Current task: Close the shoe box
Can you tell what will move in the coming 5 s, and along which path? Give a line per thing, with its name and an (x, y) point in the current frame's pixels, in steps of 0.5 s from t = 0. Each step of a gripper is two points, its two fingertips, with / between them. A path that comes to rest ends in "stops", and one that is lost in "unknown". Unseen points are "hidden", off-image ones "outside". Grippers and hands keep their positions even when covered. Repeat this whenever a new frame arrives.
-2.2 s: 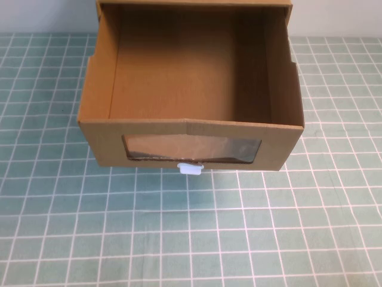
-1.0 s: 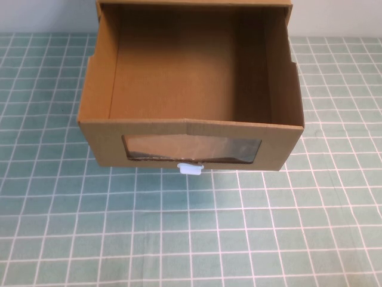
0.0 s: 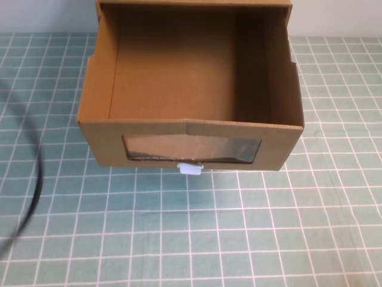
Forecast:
brown cardboard shoe box drawer: (191, 87) (191, 87) (191, 87) (191, 87) (191, 87) (191, 87) (191, 84) (192, 69) (193, 55) (193, 45) (193, 42)
right gripper: outside outside outside outside outside (314, 177)/(316, 193) (205, 151)/(210, 174) (195, 94)/(198, 110) (187, 44)/(188, 55) (185, 27)/(185, 36) (194, 17)/(195, 27)

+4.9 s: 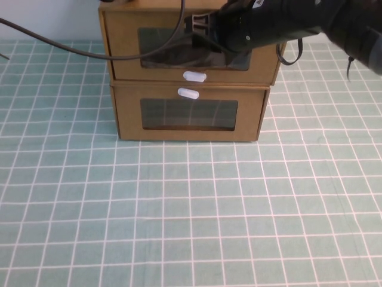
right gripper: (186, 20)/(186, 30) (228, 2)/(230, 13) (280, 87)/(279, 99) (332, 172)/(327, 184) (355, 229)/(349, 242) (340, 242)/(335, 254) outside outside outside outside outside

